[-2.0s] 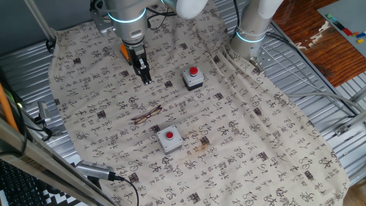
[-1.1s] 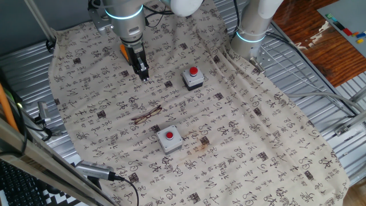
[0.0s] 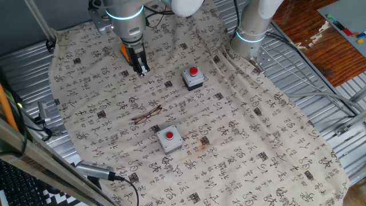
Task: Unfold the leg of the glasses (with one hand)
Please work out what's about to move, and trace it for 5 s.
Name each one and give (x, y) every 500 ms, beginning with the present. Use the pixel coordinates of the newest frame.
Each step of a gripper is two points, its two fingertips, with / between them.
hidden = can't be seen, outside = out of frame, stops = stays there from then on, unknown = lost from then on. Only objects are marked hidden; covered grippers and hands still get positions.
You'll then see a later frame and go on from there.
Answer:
gripper: (142, 76)/(142, 76) (142, 76)/(142, 76) (144, 76)/(144, 76) (137, 89)/(137, 89) (132, 101)/(132, 101) (134, 101)/(134, 101) (134, 101)/(134, 101) (136, 106)/(136, 106) (137, 113)/(137, 113) stops

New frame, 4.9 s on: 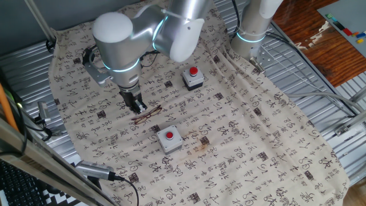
dark red framed glasses: (147, 115) (147, 115) (147, 115) (147, 115) (147, 115) (147, 115) (147, 112) (147, 110) (147, 107) (146, 100) (145, 93)
gripper: (137, 113)/(137, 113) (137, 118)/(135, 114) (140, 119)/(137, 116) (140, 120)/(137, 117) (141, 120)/(138, 116) (141, 120)/(139, 117) (140, 118)/(140, 118) (140, 115)/(140, 115) (139, 111)/(139, 110) (138, 103)/(138, 103) (136, 96)/(136, 95)

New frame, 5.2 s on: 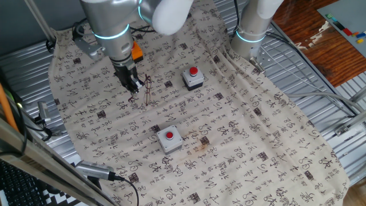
dark red framed glasses: (145, 90) (145, 89) (145, 89) (145, 93) (143, 86) (138, 81) (134, 86) (131, 94) (132, 96) (132, 99) (133, 101)
gripper: (135, 95)/(135, 94) (135, 94)/(135, 94) (136, 94)/(136, 94) (136, 100)/(136, 100) (133, 92)/(133, 92) (129, 87)/(129, 87) (125, 92)/(125, 92) (122, 99)/(122, 99) (122, 102)/(122, 102) (123, 107)/(122, 107) (123, 108)/(123, 108)

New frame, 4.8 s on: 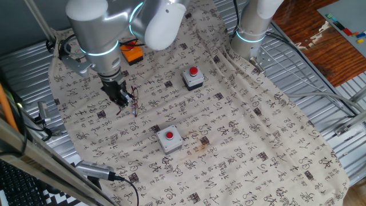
gripper: (123, 108)/(123, 108) (125, 109)/(121, 107) (127, 108)/(123, 106) (128, 107)/(128, 107) (136, 106)/(136, 106) (139, 104)/(139, 104) (140, 102)/(140, 102) (140, 101)/(140, 101) (141, 102)/(141, 102) (136, 100)/(136, 100) (135, 98)/(135, 98)

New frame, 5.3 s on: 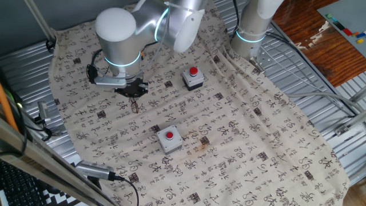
dark red framed glasses: (132, 100) (132, 100) (132, 100) (132, 99) (132, 97) (130, 94) (126, 91) stops
gripper: (135, 98)/(135, 98) (128, 101)/(128, 101) (124, 105)/(124, 105) (125, 98)/(125, 98) (128, 91)/(128, 91) (128, 87)/(128, 87) (128, 87)/(128, 87) (127, 88)/(127, 88) (126, 92)/(126, 92) (136, 95)/(129, 95) (138, 96)/(129, 95)

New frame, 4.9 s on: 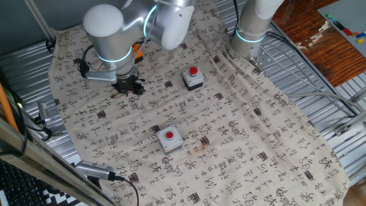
gripper: (138, 96)/(129, 95) (137, 94)/(127, 93) (132, 90)/(123, 88) (132, 90)/(123, 87) (122, 93)/(114, 89) (121, 93)/(114, 89) (120, 94)/(113, 89) (118, 94)/(112, 88) stops

